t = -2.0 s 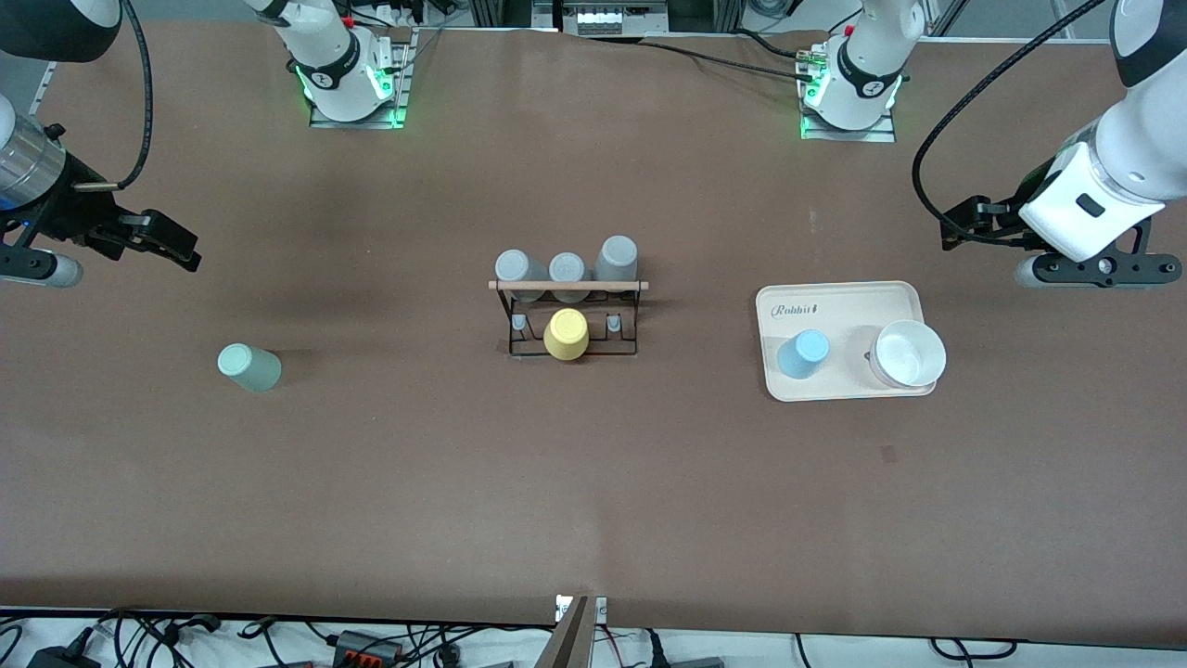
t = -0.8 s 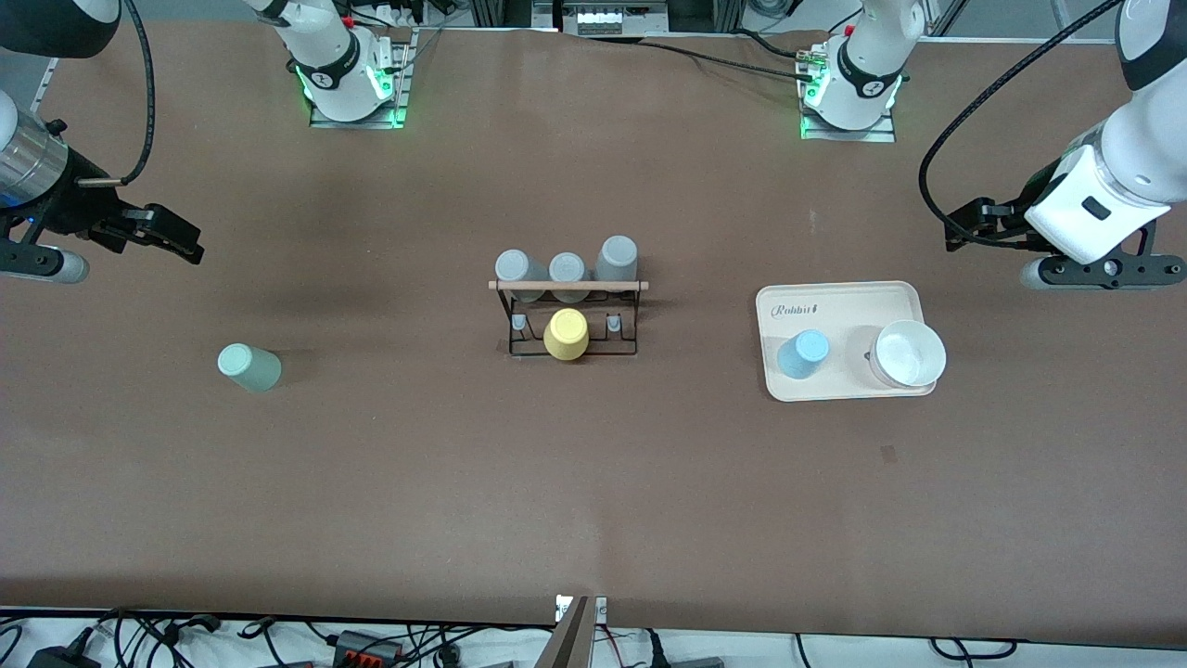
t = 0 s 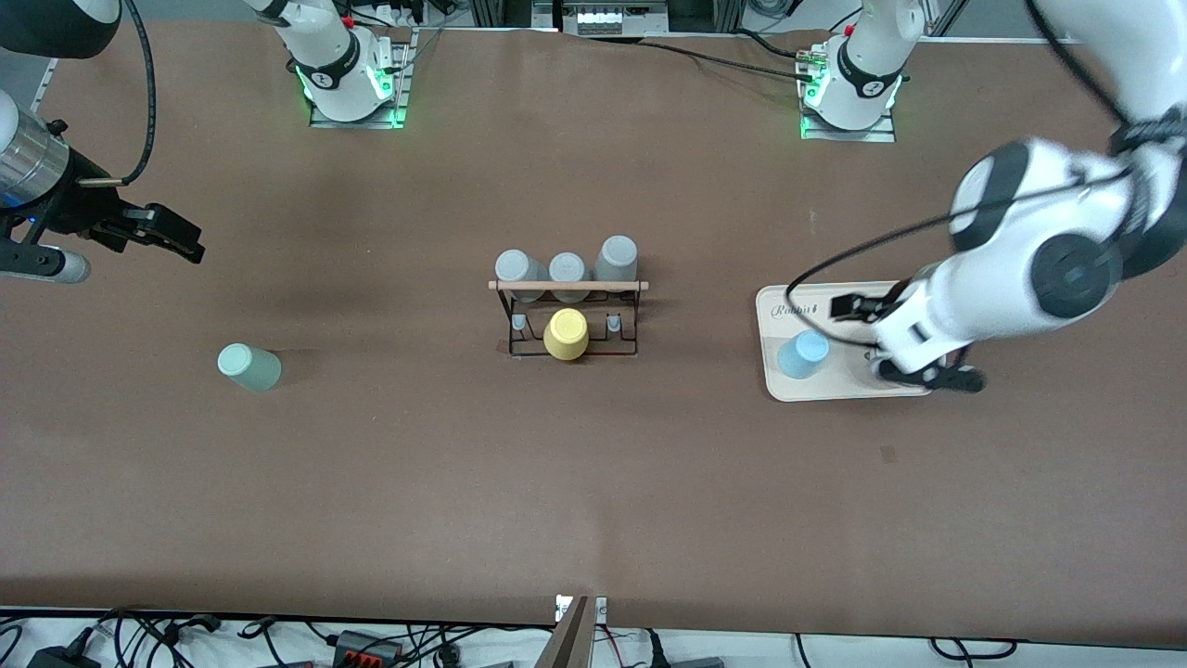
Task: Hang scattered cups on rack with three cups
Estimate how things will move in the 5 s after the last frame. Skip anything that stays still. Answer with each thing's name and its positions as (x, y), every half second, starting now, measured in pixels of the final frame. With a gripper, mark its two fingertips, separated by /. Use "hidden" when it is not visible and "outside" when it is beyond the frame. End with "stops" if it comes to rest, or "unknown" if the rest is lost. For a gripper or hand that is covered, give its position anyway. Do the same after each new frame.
light blue cup: (803, 353) (803, 353) (803, 353) (803, 353) (803, 353) hidden hidden hidden hidden hidden (614, 327)
robot's left gripper: (838, 316)/(898, 324) (795, 353)/(846, 362) (786, 345)/(835, 354) (779, 344)/(820, 352) (777, 346)/(812, 353) (708, 324)/(746, 340) (634, 314)/(676, 322) (611, 316)/(652, 321) (601, 310)/(640, 316) (600, 324)/(638, 328) (601, 340)/(655, 344)
robot's right gripper: (126, 246)/(196, 257) (126, 246)/(196, 257) (126, 246)/(196, 256) (135, 251)/(204, 262) (150, 286)/(211, 299) (164, 344)/(222, 351) (199, 369)/(250, 372) (213, 363)/(262, 366) (210, 361)/(258, 363) (219, 362)/(253, 362) (233, 368)/(271, 364)

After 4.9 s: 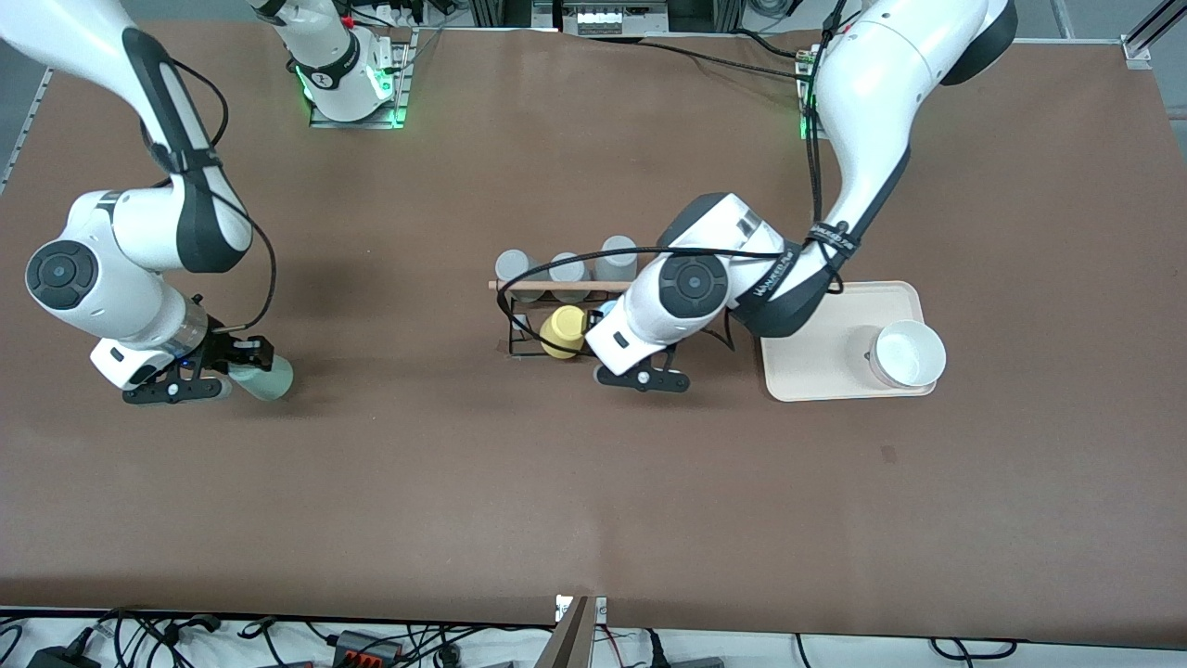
mint green cup: (260, 373) (311, 358) (422, 344) (491, 333) (508, 333) (524, 334) stops
robot's left gripper: (597, 334)/(646, 339) (763, 363)/(824, 353) (877, 301)/(948, 290) (834, 264)/(903, 257) (859, 254)/(927, 242) (877, 254)/(947, 245) (895, 259)/(965, 248) stops
robot's right gripper: (230, 368)/(266, 365) (275, 355)/(314, 351) (391, 332)/(431, 333) (463, 317)/(502, 322) (489, 311)/(527, 316) (496, 320)/(532, 324) (482, 329)/(535, 336) (354, 356)/(412, 378) (177, 338)/(239, 366) (131, 289)/(195, 311) (138, 264)/(204, 283)

